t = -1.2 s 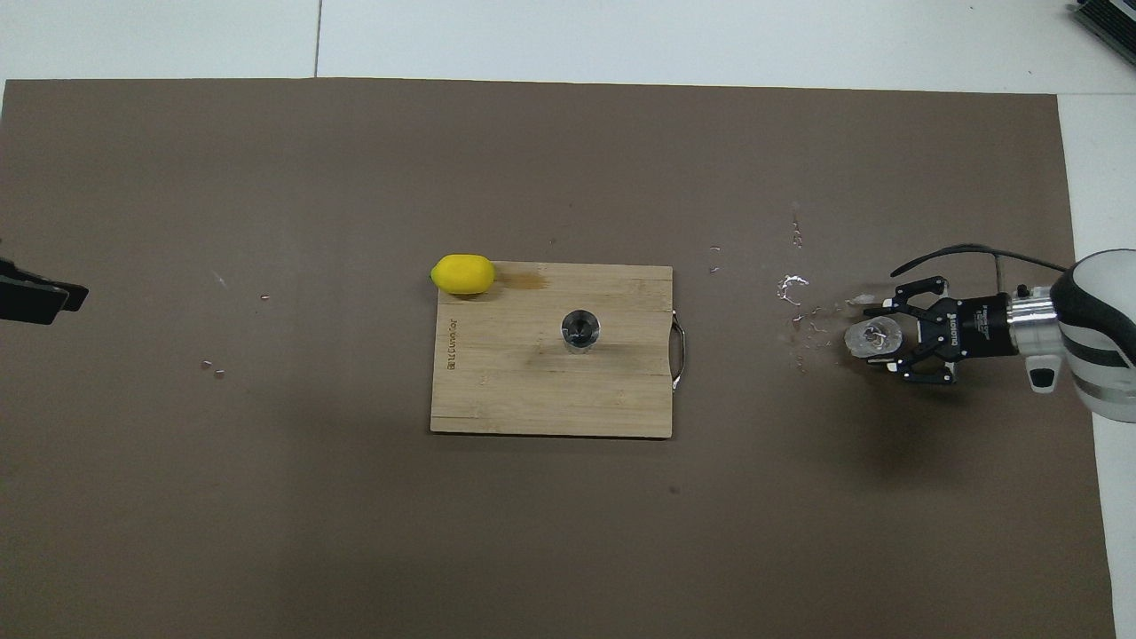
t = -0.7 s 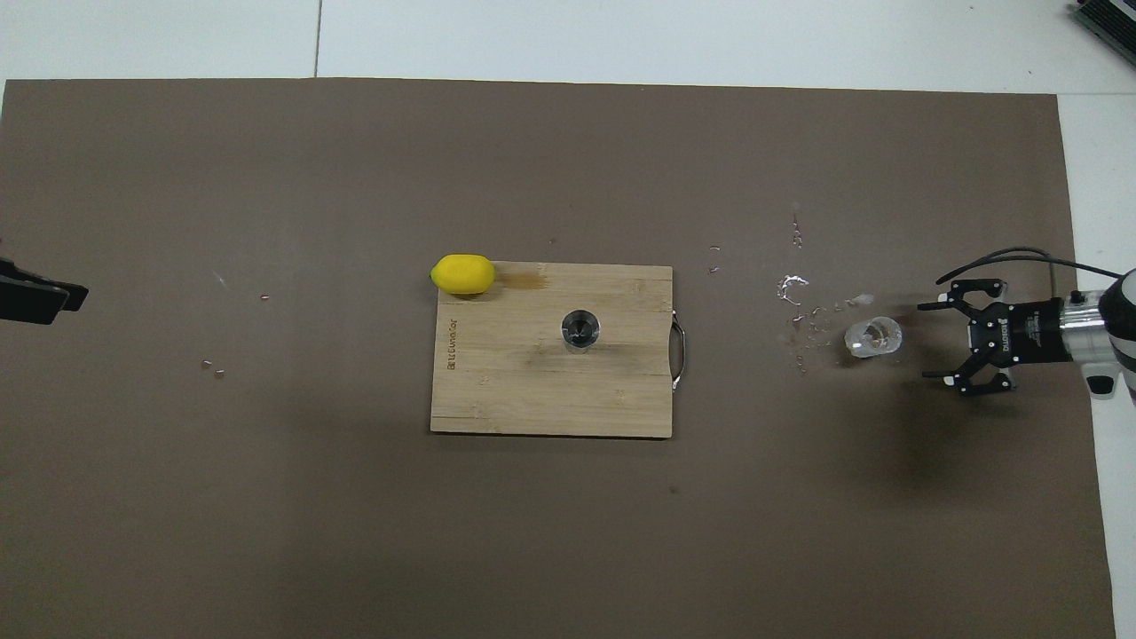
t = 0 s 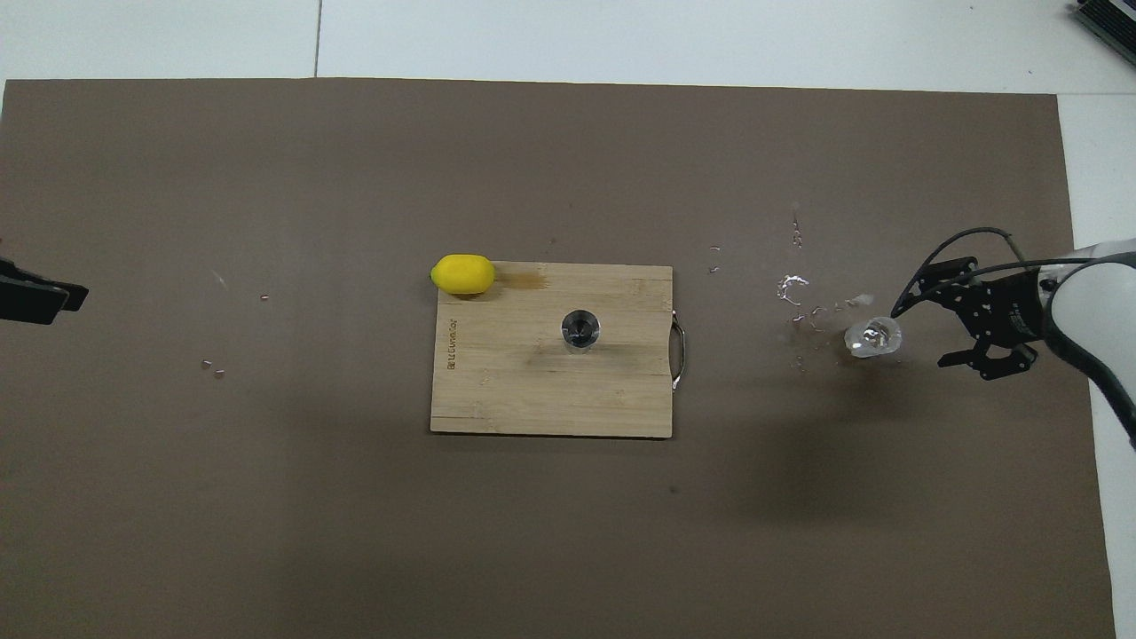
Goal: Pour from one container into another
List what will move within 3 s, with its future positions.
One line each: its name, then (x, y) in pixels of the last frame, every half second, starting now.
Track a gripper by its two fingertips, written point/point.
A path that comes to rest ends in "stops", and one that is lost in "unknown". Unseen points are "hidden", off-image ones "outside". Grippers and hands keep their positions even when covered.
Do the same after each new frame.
robot's right gripper: (938, 357)/(900, 302) (932, 321)/(862, 294) (992, 279)/(905, 263) (1027, 282)/(933, 267) (1031, 291)/(936, 279) stops

